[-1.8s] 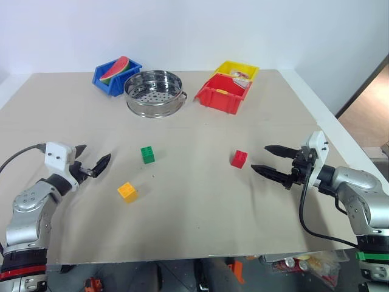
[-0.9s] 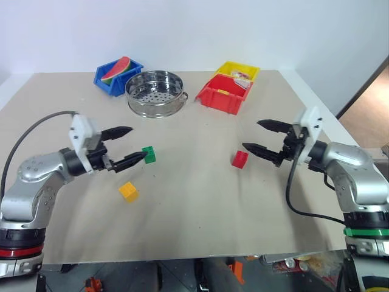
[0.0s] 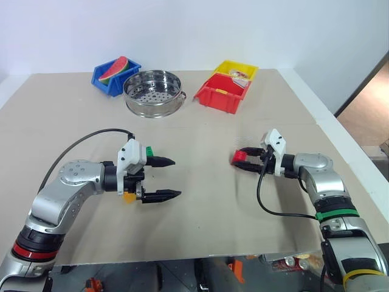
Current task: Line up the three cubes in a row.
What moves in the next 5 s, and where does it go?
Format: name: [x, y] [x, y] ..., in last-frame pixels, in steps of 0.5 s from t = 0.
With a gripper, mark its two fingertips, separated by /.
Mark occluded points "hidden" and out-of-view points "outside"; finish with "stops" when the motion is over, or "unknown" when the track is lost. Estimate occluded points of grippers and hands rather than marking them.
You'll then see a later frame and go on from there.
red cube: [239, 158] [226, 158] [216, 177] stops
green cube: [148, 155] [148, 155] [148, 155] [148, 155] [148, 155] [148, 155] [148, 155] [148, 154] [149, 153] [155, 147] [169, 153]
left gripper: [176, 163]/[182, 192] [176, 164]/[182, 193] [171, 168]/[178, 197] [171, 167]/[178, 196] [158, 151]/[171, 172] [139, 134]/[162, 140] [138, 145]/[161, 147] [137, 149]/[157, 150] [142, 149]/[157, 151] [150, 145]/[158, 148] [164, 148]/[171, 156]
right gripper: [238, 150]/[232, 163] [226, 150]/[221, 162] [214, 169]/[213, 182] [212, 168]/[213, 188] [213, 162]/[214, 186] [218, 151]/[217, 178] [219, 150]/[218, 177] stops

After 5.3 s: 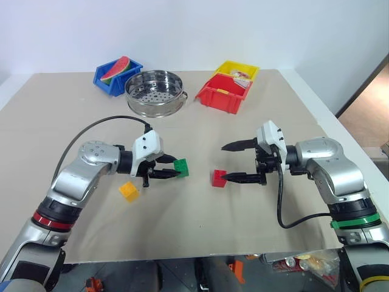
green cube: [181, 168] [189, 178] [189, 180] stops
yellow cube: [128, 192] [128, 192] [128, 192] [128, 192] [128, 192] [128, 192] [128, 192] [128, 192] [131, 191] [147, 184] [157, 184]
left gripper: [177, 161]/[181, 173] [187, 170]/[189, 181] [187, 172]/[189, 184] [178, 158]/[184, 174] [168, 140]/[178, 162] [140, 150]/[157, 171] [118, 172]/[138, 190] [125, 181]/[141, 197] [129, 184]/[142, 195] [148, 177]/[156, 191] [158, 176]/[164, 191]
right gripper: [221, 148]/[221, 176] [221, 152]/[222, 180] [222, 153]/[223, 181] [224, 154]/[224, 182] [226, 155]/[225, 184] [226, 157]/[226, 185] [226, 158]/[227, 186] [227, 158]/[228, 186] [223, 155]/[224, 184] stops

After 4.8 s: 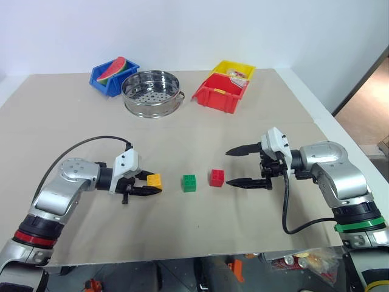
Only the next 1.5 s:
left gripper: [156, 175]/[162, 190] [162, 178]/[167, 193] [162, 178]/[166, 197] [163, 177]/[166, 203]

